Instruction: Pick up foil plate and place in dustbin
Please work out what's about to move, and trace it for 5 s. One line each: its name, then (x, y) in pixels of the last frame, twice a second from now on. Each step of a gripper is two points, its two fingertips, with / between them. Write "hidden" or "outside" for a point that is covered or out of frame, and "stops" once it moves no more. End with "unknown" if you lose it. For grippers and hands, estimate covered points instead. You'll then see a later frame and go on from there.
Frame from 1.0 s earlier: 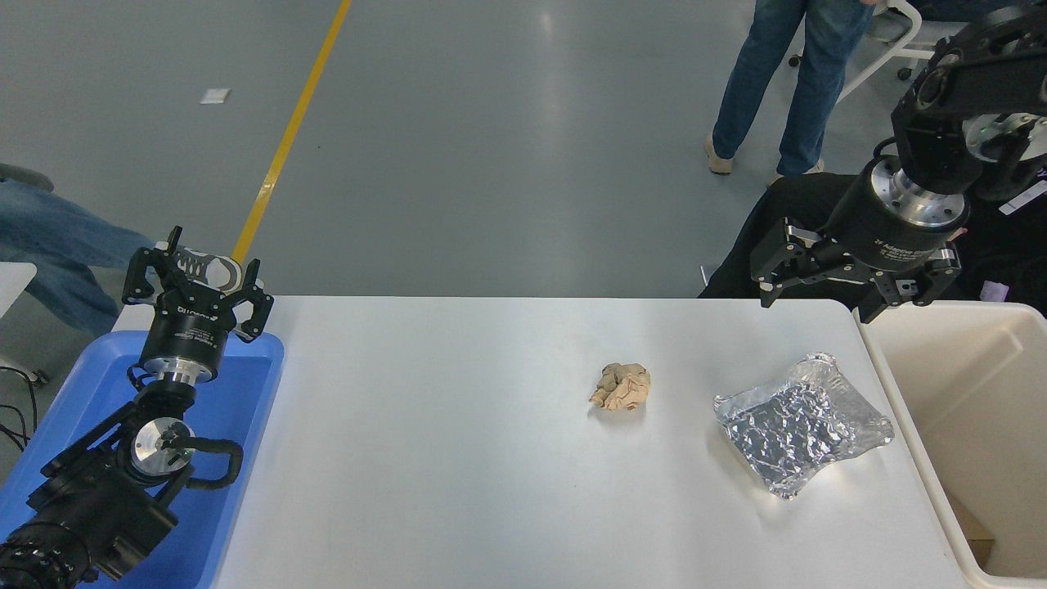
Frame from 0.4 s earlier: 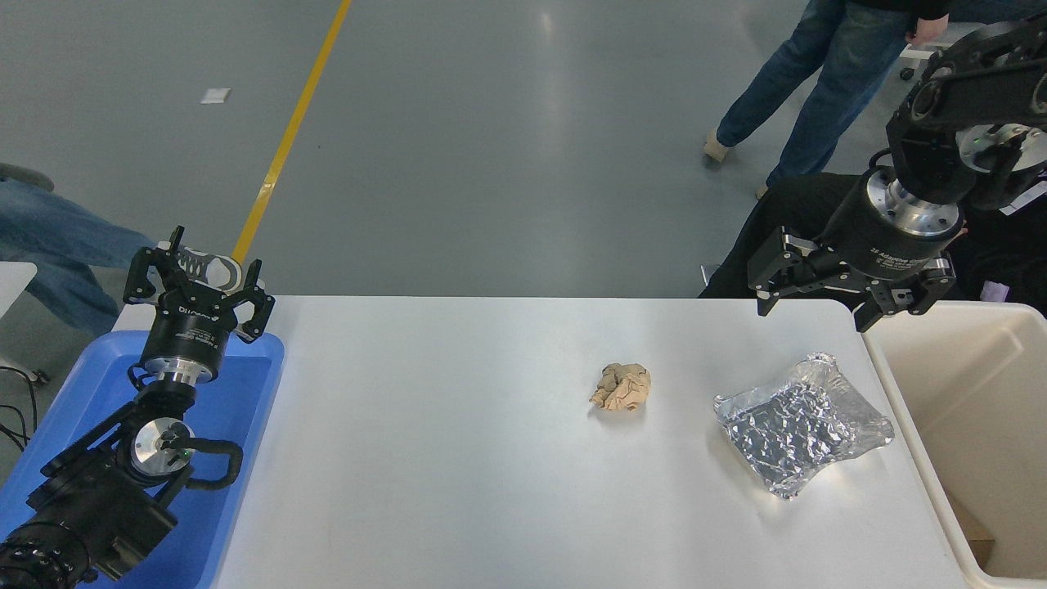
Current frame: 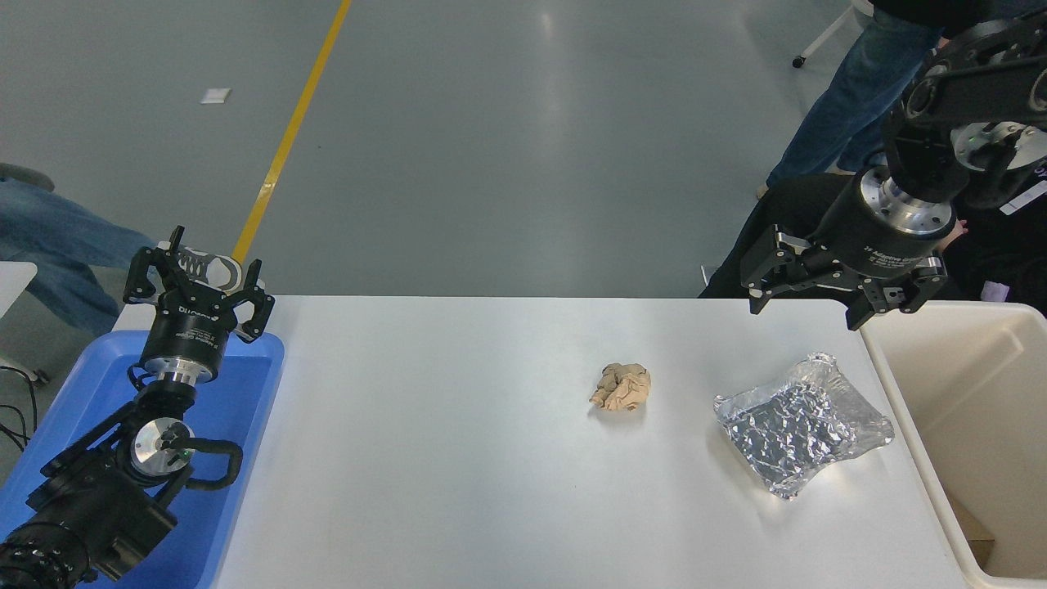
crumpled foil plate: (802, 424) (802, 424) (802, 424) (802, 424) (802, 424) (801, 424) (800, 424) (798, 424) (797, 438) (816, 390) (795, 276)
robot's right gripper: (764, 307)/(854, 321) (754, 301)/(842, 318) (754, 330)/(837, 350) (789, 358)/(864, 386) (816, 406)/(888, 438) (811, 443)/(877, 482) (799, 458)/(831, 484) (820, 474)/(820, 474) (831, 484)/(831, 484) (863, 439)/(863, 439) (846, 325)/(846, 325)

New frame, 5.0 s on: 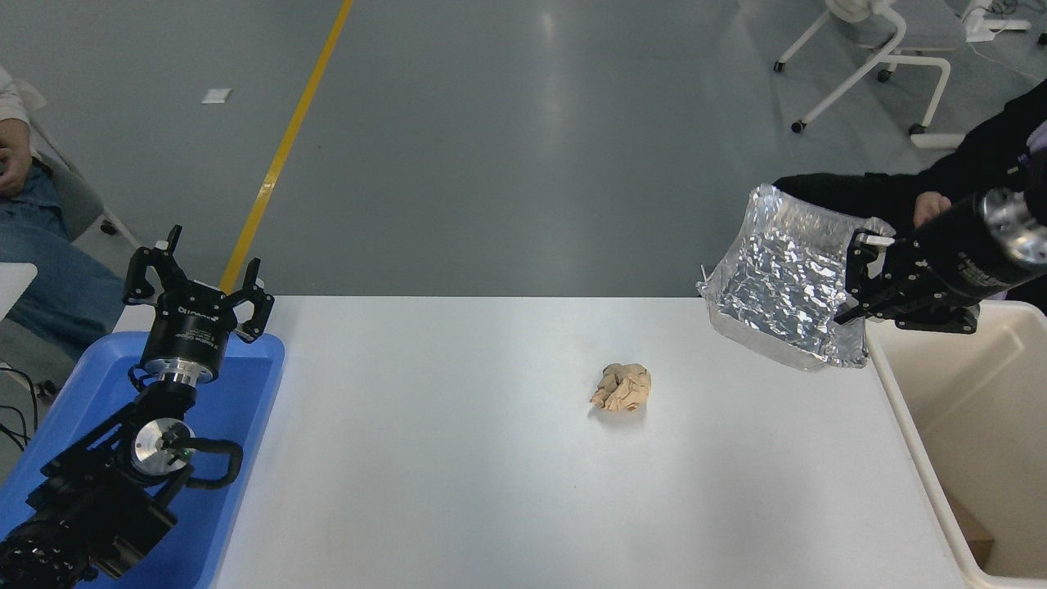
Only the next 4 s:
crumpled foil plate: (795, 278) (802, 188) (962, 193) (1034, 279) (1031, 371) (1034, 405) (1019, 423) (947, 478) (937, 486)
robot's right gripper: (846, 328)/(846, 328) (864, 228)/(864, 228) (1018, 246)/(1018, 246) outside outside outside outside outside outside

